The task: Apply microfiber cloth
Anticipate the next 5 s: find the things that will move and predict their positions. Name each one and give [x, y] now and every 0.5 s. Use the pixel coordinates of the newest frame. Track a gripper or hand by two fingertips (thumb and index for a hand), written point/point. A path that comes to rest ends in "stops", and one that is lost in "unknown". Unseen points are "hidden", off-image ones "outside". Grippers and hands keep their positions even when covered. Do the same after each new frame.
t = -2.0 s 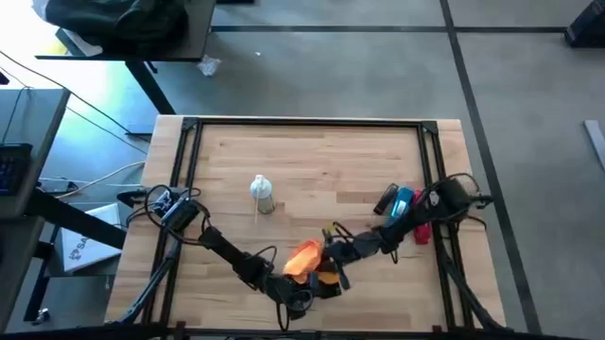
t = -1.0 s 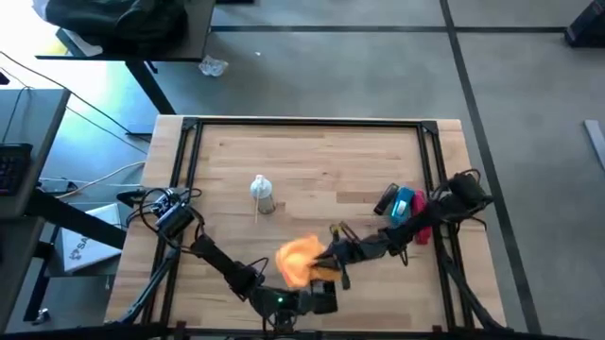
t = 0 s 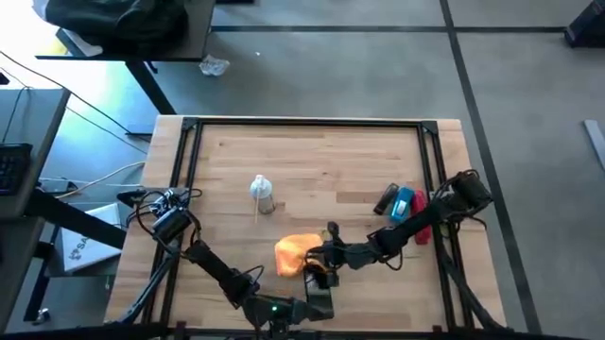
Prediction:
orange microfiber cloth: [300, 255] [305, 264] [310, 270] [310, 267] [300, 254] [313, 236] [309, 249] [321, 272] [345, 293] [361, 275] [361, 266]
black smartphone: [319, 293] [319, 289] [319, 285] [318, 281] [318, 279] [316, 275] [318, 277] [313, 270] [317, 259] [316, 255] [315, 262]
left gripper: [329, 313]/[327, 310] [331, 308]/[329, 306] [331, 304]/[329, 301] [329, 299]/[328, 296] [331, 297]/[329, 294] [334, 296]/[332, 293] [334, 295]/[332, 292] [331, 291]/[329, 288] [335, 276]/[333, 273] [329, 269]/[326, 265] [324, 275]/[322, 270]
right gripper: [302, 255]/[303, 259] [310, 263]/[311, 266] [316, 274]/[318, 279] [314, 275]/[316, 280] [303, 250]/[304, 254] [316, 229]/[317, 233] [312, 246]/[313, 251] [326, 279]/[328, 284] [350, 291]/[351, 295] [368, 273]/[369, 277] [369, 263]/[370, 267]

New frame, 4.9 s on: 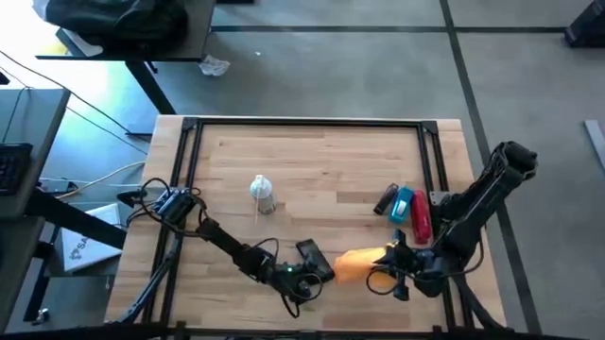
orange microfiber cloth: [362, 266] [359, 263] [347, 260] [339, 259] [331, 258] [322, 257] [325, 261] [327, 264] [328, 267] [323, 264] [318, 262]
black smartphone: [315, 262] [315, 263] [313, 258] [316, 253] [319, 248] [321, 244] [321, 244] stops
left gripper: [324, 275]/[322, 270] [323, 275]/[322, 270] [322, 271]/[321, 266] [320, 263]/[320, 258] [317, 256]/[318, 249] [314, 248]/[317, 240] stops
right gripper: [370, 263]/[371, 268] [365, 259]/[366, 263] [352, 258]/[353, 263] [342, 259]/[343, 264] [332, 260]/[333, 265] [322, 262]/[323, 266] [324, 262]/[325, 266] [326, 262]/[327, 266] [326, 262]/[328, 266] [320, 258]/[322, 262] [314, 255]/[316, 259]

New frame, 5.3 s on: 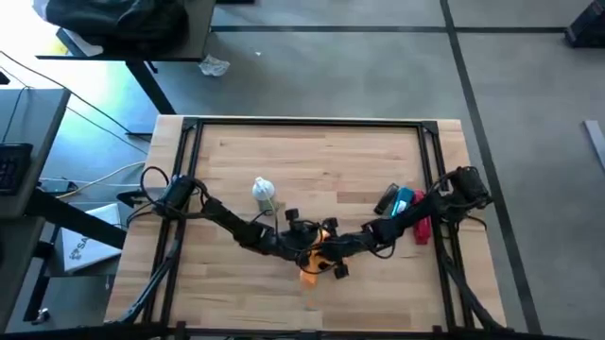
orange microfiber cloth: [315, 261] [323, 265] [320, 259] [322, 271] [323, 260] [325, 267] [319, 265] [315, 266] [319, 278] [338, 268] [358, 223]
left gripper: [315, 253]/[319, 241] [313, 254]/[317, 242] [313, 254]/[317, 242] [313, 254]/[317, 242] [313, 254]/[317, 242] [314, 254]/[318, 242] [314, 254]/[318, 242] [314, 254]/[318, 242] [314, 254]/[318, 242] [309, 248]/[306, 234] [289, 237]/[284, 223]
right gripper: [311, 253]/[312, 257] [323, 255]/[325, 259] [317, 254]/[318, 258] [321, 264]/[322, 268] [319, 252]/[320, 256] [322, 259]/[324, 263] [314, 255]/[316, 258] [310, 254]/[312, 258] [317, 269]/[319, 273] [342, 261]/[344, 266] [365, 217]/[365, 221]

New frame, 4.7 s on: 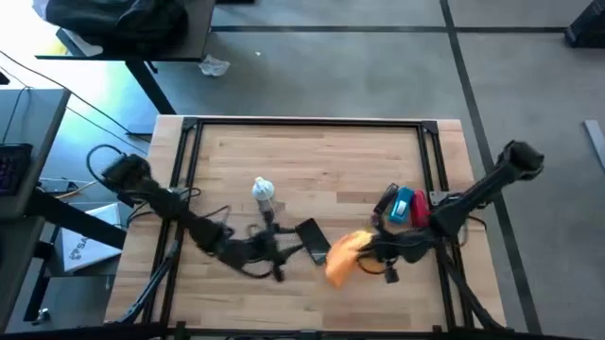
orange microfiber cloth: [349, 257] [364, 200] [377, 161] [385, 150] [394, 139] [398, 139] [399, 148] [400, 152] stops
left gripper: [305, 245]/[299, 230] [278, 232]/[273, 218] [259, 221]/[256, 209] [254, 212]/[252, 203] [249, 204]/[248, 196] stops
right gripper: [355, 250]/[356, 255] [371, 195]/[371, 199] [384, 158]/[382, 162] [392, 150]/[390, 153] [401, 141]/[399, 145] [401, 138]/[397, 144] [396, 139]/[389, 148] [393, 151]/[386, 159] [390, 169]/[386, 176] [387, 188]/[386, 193] [383, 197]/[383, 202]

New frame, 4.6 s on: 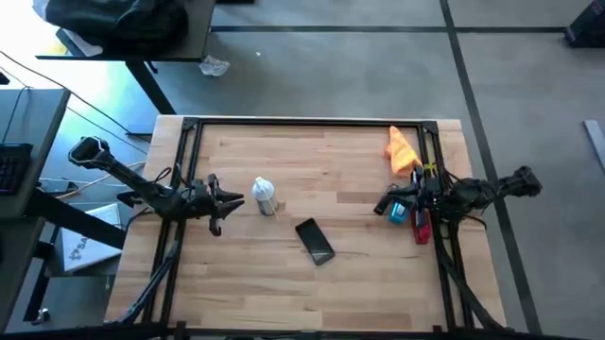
left gripper: [245, 201]/[244, 195] [247, 202]/[246, 197] [249, 202]/[249, 199] [249, 200]/[249, 197] [250, 197]/[250, 195] [251, 198]/[251, 195] [243, 196]/[243, 195] [232, 212]/[232, 211] stops
right gripper: [387, 192]/[386, 196] [382, 199]/[382, 203] [377, 206]/[378, 210] [378, 197]/[378, 201] [378, 188]/[378, 191] [378, 181]/[378, 184] stops

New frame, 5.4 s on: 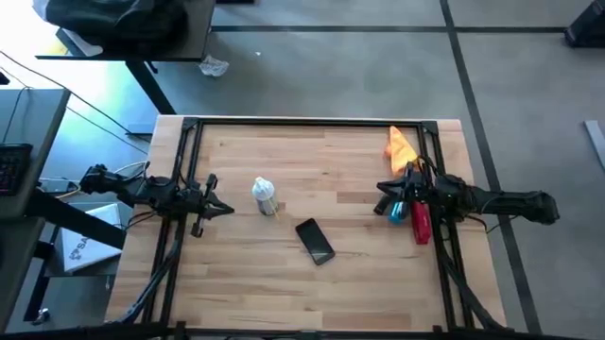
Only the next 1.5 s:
human hand: outside [1, 253]/[7, 254] [1, 243]/[7, 242] [1, 239]/[8, 237]

